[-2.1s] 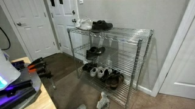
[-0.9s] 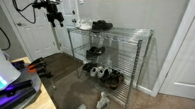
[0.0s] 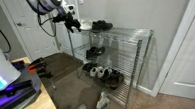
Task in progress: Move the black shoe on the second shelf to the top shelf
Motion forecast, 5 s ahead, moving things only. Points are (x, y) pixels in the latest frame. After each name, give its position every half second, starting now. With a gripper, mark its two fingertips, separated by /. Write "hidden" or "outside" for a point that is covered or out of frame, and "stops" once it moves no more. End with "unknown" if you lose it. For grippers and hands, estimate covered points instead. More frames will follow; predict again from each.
gripper: (80, 32)/(73, 33) (83, 39)/(77, 39) (84, 40)/(77, 40) (86, 43)/(80, 43) (89, 48)/(84, 47) (92, 53)/(87, 52) (90, 53)/(85, 51) (93, 51)/(88, 49) (94, 53)/(90, 51) (95, 55)/(90, 53) (93, 56)/(90, 54)

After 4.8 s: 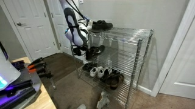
black sneaker with white swoosh: (94, 52) (94, 52) (93, 52) (85, 51) (80, 54) (80, 58) (86, 52) (89, 45) (89, 42) (89, 39) (89, 29)
gripper: (94, 56)/(90, 54) (92, 56)/(90, 55) (91, 56)/(91, 55) (84, 54)/(83, 54) (80, 53)/(80, 53) (80, 58)/(79, 58) (83, 52)/(82, 52) (87, 42)/(86, 42) (88, 39)/(88, 39) (89, 35)/(89, 35) (89, 24)/(88, 24)

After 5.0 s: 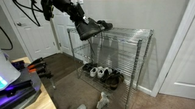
black sneaker with white swoosh: (89, 29) (88, 24) (88, 18) (87, 14) (90, 17) (93, 20) (98, 21) (104, 20) (109, 25) (111, 28) (111, 28)
gripper: (89, 24)/(88, 24) (82, 23)/(81, 23) (80, 23)/(80, 23) (83, 16)/(83, 16) (86, 18)/(86, 18) (86, 21)/(86, 21) (90, 23)/(90, 23) (96, 19)/(96, 19) (103, 25)/(103, 25) (107, 26)/(107, 26) (105, 25)/(104, 24)

